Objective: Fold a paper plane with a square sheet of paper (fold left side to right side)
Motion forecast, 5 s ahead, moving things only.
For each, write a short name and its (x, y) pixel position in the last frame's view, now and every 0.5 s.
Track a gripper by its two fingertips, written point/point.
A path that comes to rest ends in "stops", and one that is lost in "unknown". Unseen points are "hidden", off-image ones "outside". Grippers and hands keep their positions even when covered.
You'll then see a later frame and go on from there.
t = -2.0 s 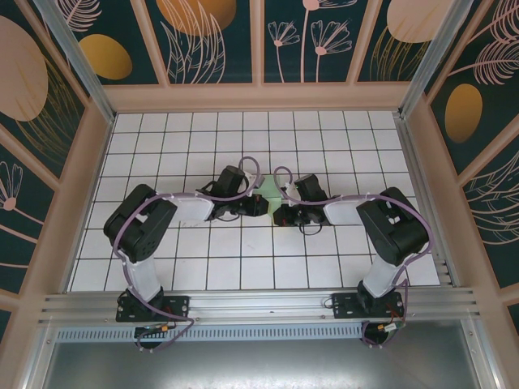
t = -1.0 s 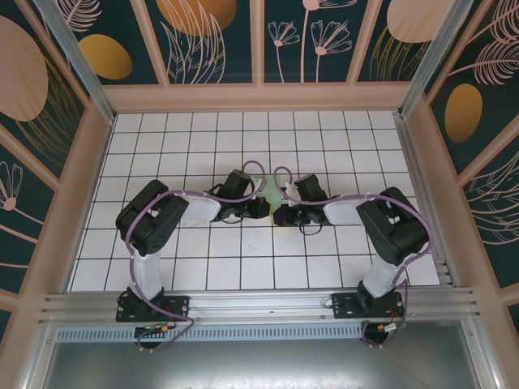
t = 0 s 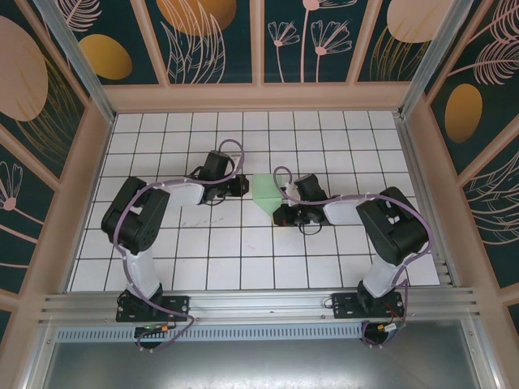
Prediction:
robot's left gripper: (247, 186)/(248, 186) (269, 208)/(269, 208) (268, 206)/(269, 206) (269, 205)/(269, 205) (269, 205)/(269, 205) (269, 204)/(270, 204) (269, 203)/(269, 204) (269, 203)/(269, 203) (267, 201)/(270, 202) (246, 186)/(255, 185) (248, 196)/(256, 193)
robot's right gripper: (273, 220)/(274, 220) (273, 220)/(274, 220) (276, 222)/(277, 222) (272, 217)/(272, 218) (276, 220)/(276, 220) (282, 229)/(283, 229) (274, 215)/(275, 215) (280, 222)/(280, 222) (291, 216)/(293, 216) (281, 199)/(290, 199) (278, 199)/(278, 199)

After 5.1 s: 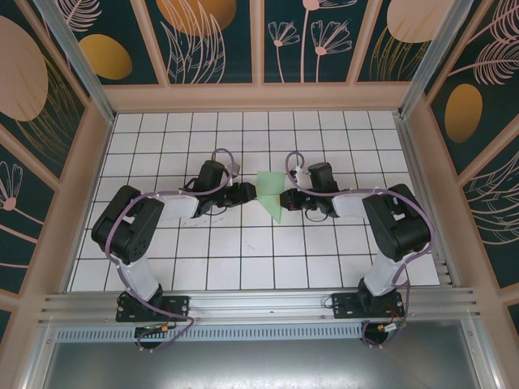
green paper sheet: (272, 193) (273, 195) (275, 197) (277, 199) stops
robot's left gripper: (248, 196)/(256, 193) (249, 199)/(258, 196) (255, 203)/(263, 199) (258, 201)/(266, 198) (264, 199)/(268, 197) (264, 198)/(268, 196) (265, 196)/(268, 195) (265, 196)/(268, 194) (265, 197)/(268, 195) (262, 196)/(268, 193) (248, 183)/(255, 180)
robot's right gripper: (279, 200)/(279, 200) (282, 204)/(282, 204) (286, 207)/(286, 207) (288, 206)/(289, 206) (288, 206)/(289, 206) (282, 203)/(291, 201) (272, 218)/(282, 215) (277, 221)/(287, 218) (281, 221)/(288, 219) (283, 220)/(284, 220) (281, 221)/(282, 221)

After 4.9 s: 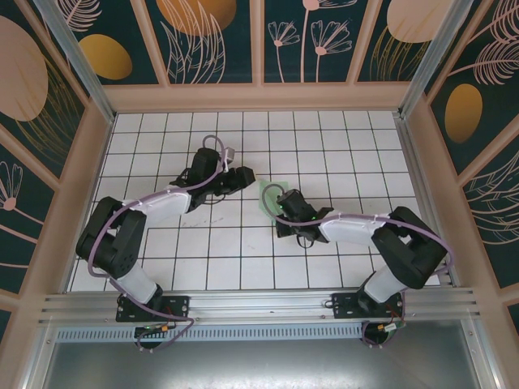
robot's left gripper: (247, 181)/(255, 177) (256, 201)/(262, 198) (264, 203)/(271, 200) stops
robot's right gripper: (282, 222)/(282, 222) (280, 222)/(281, 221) (281, 225)/(282, 225) (281, 225)/(282, 225) (280, 226)/(281, 226) (278, 218)/(286, 218) (276, 203)/(283, 204) (278, 207)/(280, 207) (282, 207)/(282, 208) stops

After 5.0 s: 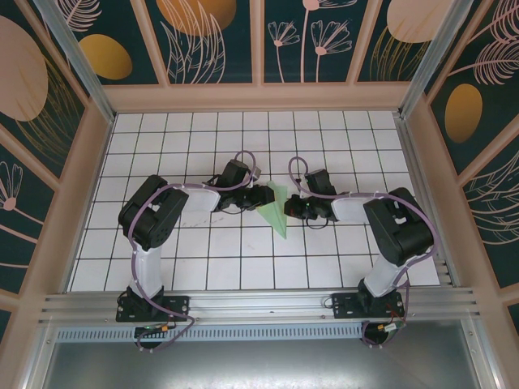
robot's left gripper: (267, 202)/(274, 199) (266, 202)/(274, 199) (268, 192)/(274, 191) (276, 196)/(280, 194) stops
robot's right gripper: (285, 210)/(285, 210) (285, 210)/(285, 210) (285, 210)/(285, 210) (285, 210)/(285, 210) (285, 210)/(285, 210) (288, 197)/(293, 198) (274, 219)/(276, 219) (276, 223)/(279, 223) (276, 225)/(279, 225) (277, 222)/(280, 222) (274, 229)/(277, 229)

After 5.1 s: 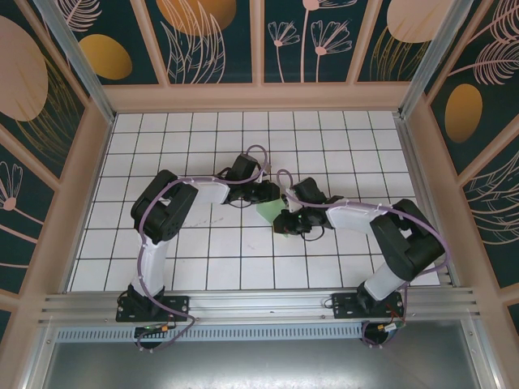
robot's left gripper: (274, 197)/(279, 196) (274, 197)/(279, 196) (274, 197)/(279, 196) (274, 197)/(279, 196) (274, 197)/(279, 196) (274, 197)/(279, 196) (269, 195)/(275, 195) (267, 201)/(271, 201) (277, 208)/(280, 208) (278, 204)/(282, 204) (279, 201)/(283, 201)
robot's right gripper: (274, 229)/(277, 230) (277, 232)/(280, 232) (278, 233)/(281, 233) (283, 238)/(283, 238) (280, 221)/(280, 221) (284, 224)/(284, 224) stops

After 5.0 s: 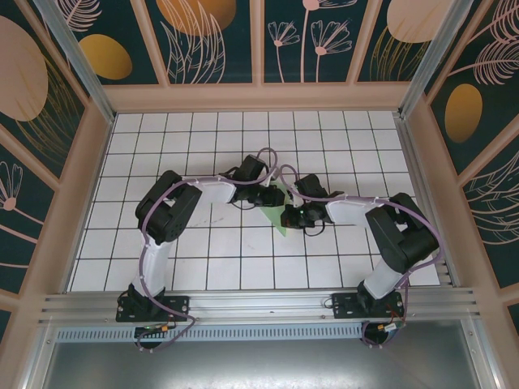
robot's left gripper: (279, 201)/(283, 201) (280, 193)/(284, 193) (279, 183)/(284, 183) (279, 176)/(284, 175) (276, 167)/(281, 166) (247, 165)/(253, 164) (279, 189)/(284, 189) stops
robot's right gripper: (283, 224)/(284, 224) (283, 223)/(283, 223) (283, 221)/(283, 221) (283, 220)/(283, 220) (284, 222)/(285, 222) (289, 225)/(289, 225) (289, 226)/(290, 226) (293, 229)/(294, 229) (282, 230)/(283, 230) (287, 237)/(287, 237) (288, 237)/(288, 237)

